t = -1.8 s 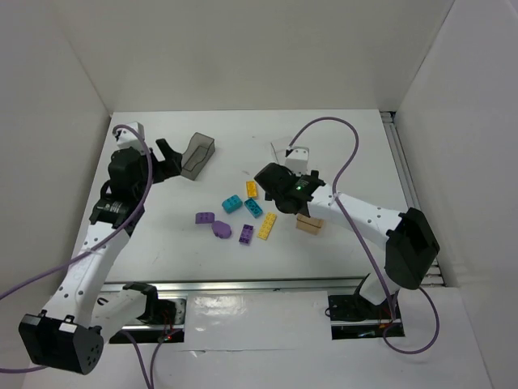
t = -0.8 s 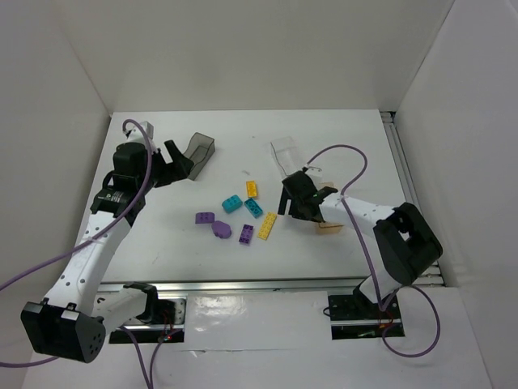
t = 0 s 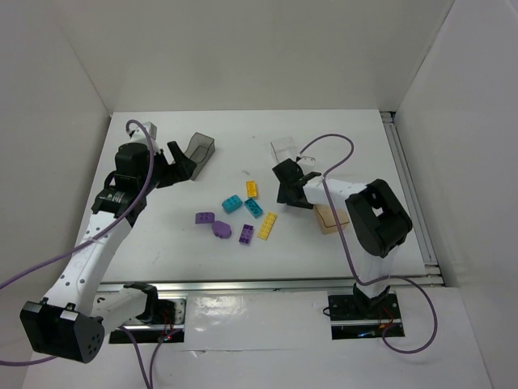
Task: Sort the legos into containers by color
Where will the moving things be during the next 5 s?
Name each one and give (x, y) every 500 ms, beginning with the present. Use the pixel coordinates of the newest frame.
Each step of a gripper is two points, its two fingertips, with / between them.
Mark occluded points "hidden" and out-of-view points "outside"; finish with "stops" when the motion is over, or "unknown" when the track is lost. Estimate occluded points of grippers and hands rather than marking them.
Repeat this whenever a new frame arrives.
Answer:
short yellow lego brick: (252, 189) (252, 189) (252, 189) (252, 189) (252, 189) hidden hidden (328, 205) stops
wide teal lego brick: (232, 203) (232, 203) (232, 203) (232, 203) (232, 203) (232, 203) (232, 203) (232, 203) (232, 203) (221, 180) (200, 156)
robot's left gripper: (167, 170)/(192, 164) (168, 170)/(193, 165) (169, 171)/(194, 165) (168, 180)/(194, 173) (169, 180)/(194, 174) (170, 180)/(195, 174) (198, 193)/(223, 194) (215, 201)/(237, 207) (217, 200)/(236, 206) (221, 185)/(225, 186) (191, 154)/(195, 153)
robot's right gripper: (286, 200)/(305, 204) (292, 196)/(301, 198) (290, 181)/(299, 182) (279, 155)/(300, 159) (246, 184)/(270, 183) (248, 191)/(257, 190) (289, 169)/(299, 171) (323, 195)/(333, 198) (318, 193)/(340, 199) (323, 180)/(346, 188) (325, 179)/(348, 186)

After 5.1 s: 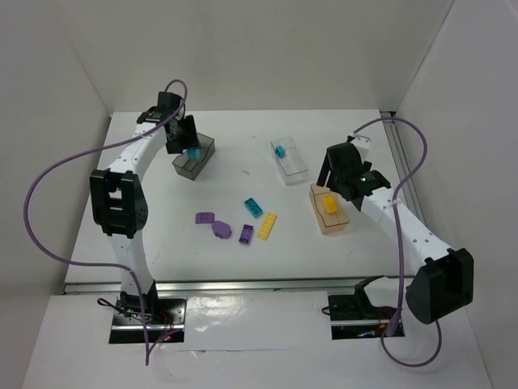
narrow teal lego brick: (253, 207) (253, 207) (253, 207) (241, 194) (213, 162) (192, 157) hidden hidden hidden hidden (192, 162)
long yellow lego plate: (266, 225) (266, 225) (266, 225) (266, 225) (266, 225) (266, 225) (266, 225) (266, 225) (267, 225) (280, 209) (329, 203)
robot's left gripper: (183, 152)/(199, 148) (210, 175)/(230, 172) (241, 209)/(265, 202) (248, 210)/(253, 208) (210, 164)/(215, 162) (182, 157)/(201, 147) (185, 176)/(207, 170) (193, 197)/(215, 194) (187, 194)/(209, 191) (196, 192)/(220, 192) (231, 223)/(256, 229)
robot's right gripper: (326, 179)/(350, 186) (328, 180)/(352, 187) (328, 179)/(353, 187) (329, 181)/(354, 188) (328, 181)/(353, 188) (327, 182)/(352, 189) (288, 194)/(314, 195) (257, 227)/(278, 227) (259, 226)/(273, 227) (276, 207)/(285, 208) (327, 193)/(335, 196)

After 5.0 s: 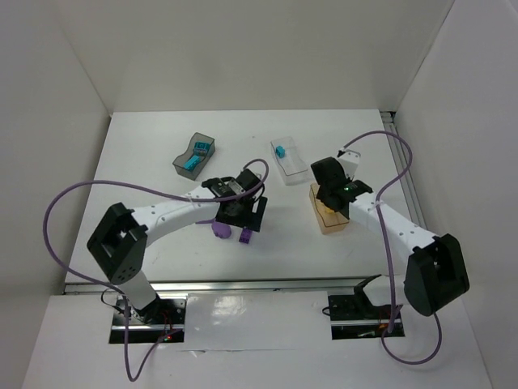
long yellow lego plate: (329, 203) (327, 207) (328, 214) stops
narrow purple lego brick: (246, 234) (246, 229) (245, 217) (221, 167) (220, 160) stops
robot's left gripper: (231, 223)/(256, 229) (235, 232)/(257, 238) (246, 226)/(251, 227) (204, 157)/(209, 156) (215, 158)/(220, 157) (219, 161)/(224, 161) (217, 157)/(222, 157) (216, 160)/(222, 160) stops
robot's right gripper: (327, 193)/(336, 196) (325, 195)/(346, 201) (327, 187)/(348, 194) (322, 187)/(343, 193) (322, 188)/(343, 194) (291, 160)/(304, 162) (281, 157)/(291, 157) (278, 155)/(289, 155) (283, 155)/(287, 155) (282, 140)/(291, 140) (282, 150)/(292, 151)

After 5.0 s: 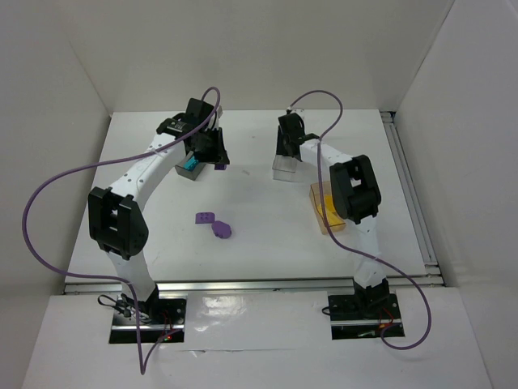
small teal lego: hidden hidden hidden hidden hidden (292, 161) (202, 149) hidden (202, 153) stops
narrow purple lego brick: (220, 162) (220, 165) (220, 168) (264, 156) (292, 165) (292, 167) (292, 167) (292, 167) hidden hidden hidden
rounded purple lego: (221, 229) (221, 229) (221, 229) (221, 229) (221, 229) (221, 229) (221, 229) (221, 229) (221, 229) (223, 229) (239, 217)
robot's left gripper: (217, 162)/(223, 162) (217, 165)/(222, 165) (218, 169)/(223, 169) (259, 155)/(264, 156) (273, 159)/(294, 159) (229, 116)/(253, 114) (132, 157)/(157, 144) (145, 186)/(169, 173) (192, 208)/(214, 198) (210, 231)/(231, 218) (229, 219)/(237, 214)
robot's right gripper: (281, 150)/(292, 151) (279, 149)/(290, 150) (282, 149)/(288, 150) (301, 144)/(308, 145) (331, 164)/(339, 166) (289, 168)/(296, 169) (199, 154)/(205, 153) (192, 161)/(212, 155) (242, 152)/(267, 149) (264, 178)/(290, 174) (280, 175)/(307, 174)

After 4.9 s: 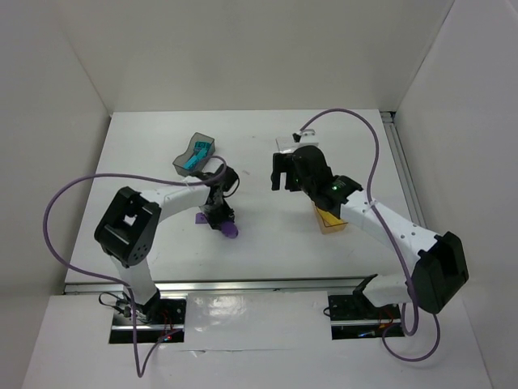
rounded purple lego: (228, 229) (267, 185) (289, 154) (292, 153) stops
rectangular purple lego: (205, 218) (205, 218) (205, 218) (205, 218) (205, 218) (205, 218) (217, 213) (242, 213) (254, 214) stops
robot's left gripper: (221, 228)/(228, 224) (263, 174)/(271, 170) (281, 148)/(299, 139) (264, 152)/(287, 146) (210, 206)/(234, 198) (199, 226)/(218, 211) (203, 218)/(217, 207) (244, 208)/(252, 205) (215, 188)/(235, 178) (154, 173)/(173, 156) (157, 179)/(176, 163)
robot's right gripper: (273, 176)/(299, 174) (315, 166)/(343, 173) (327, 169)/(355, 178) (323, 173)/(351, 181) (303, 182)/(330, 187) (299, 183)/(326, 188) (296, 185)/(323, 189) (295, 186)/(322, 190) (272, 206)/(298, 206) (243, 213)/(268, 213) (246, 212)/(255, 212)

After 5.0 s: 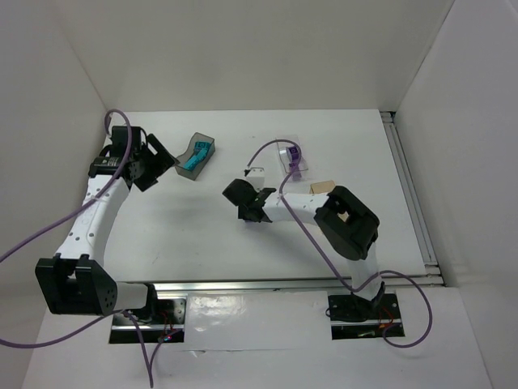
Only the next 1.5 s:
rectangular purple lego: (250, 215) hidden (286, 156) (286, 156)
robot's right gripper: (246, 212)/(254, 212) (278, 166)/(287, 168) (280, 149)/(303, 154) (317, 142)/(344, 153)

